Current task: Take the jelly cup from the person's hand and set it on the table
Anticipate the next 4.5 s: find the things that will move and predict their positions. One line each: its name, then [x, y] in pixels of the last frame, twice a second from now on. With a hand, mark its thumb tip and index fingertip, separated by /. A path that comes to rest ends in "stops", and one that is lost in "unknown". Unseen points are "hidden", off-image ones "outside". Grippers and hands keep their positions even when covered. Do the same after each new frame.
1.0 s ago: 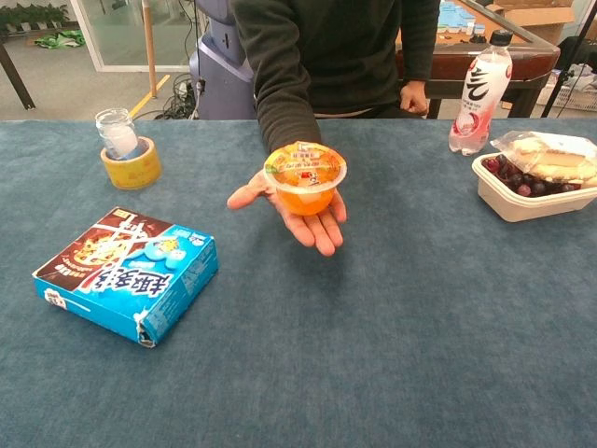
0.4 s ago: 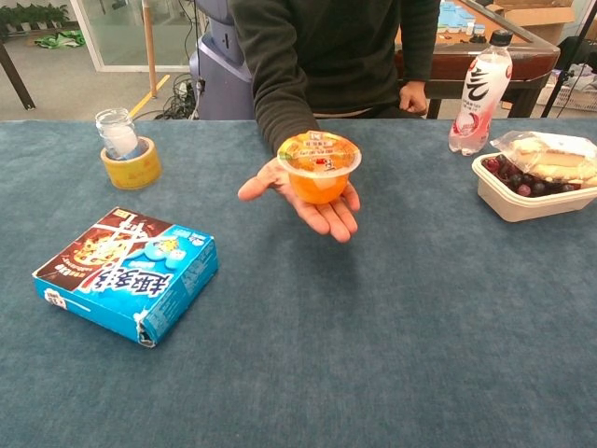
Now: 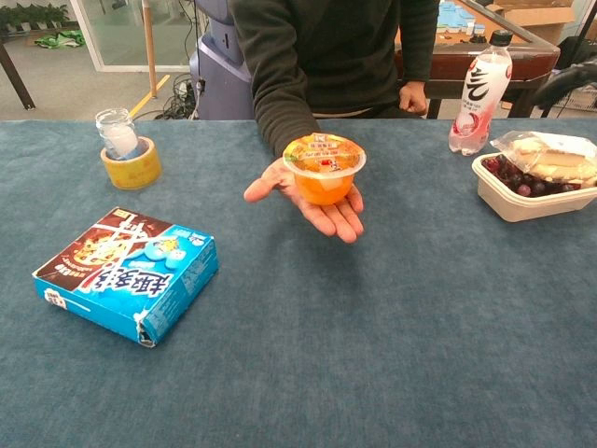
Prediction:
orange jelly cup: [324, 168] [324, 170] [323, 172] [331, 162] [388, 146] [466, 169] [472, 207] [462, 217] stops
white and black robot hand: [595, 173]/[534, 101] [404, 199]/[333, 99] [326, 206]/[262, 119] [308, 184]/[286, 157] [358, 163]/[346, 149] [437, 187]/[424, 175] [446, 224]/[421, 195] [452, 191]/[410, 144] outside outside
human hand on the left: [247, 197]/[330, 233] [246, 199]/[328, 235] [245, 201]/[327, 236] [249, 198]/[334, 226] [252, 192]/[337, 216] [251, 197]/[335, 220] [250, 199]/[333, 223] [248, 200]/[330, 223] [252, 199]/[334, 221] [257, 195]/[340, 212]

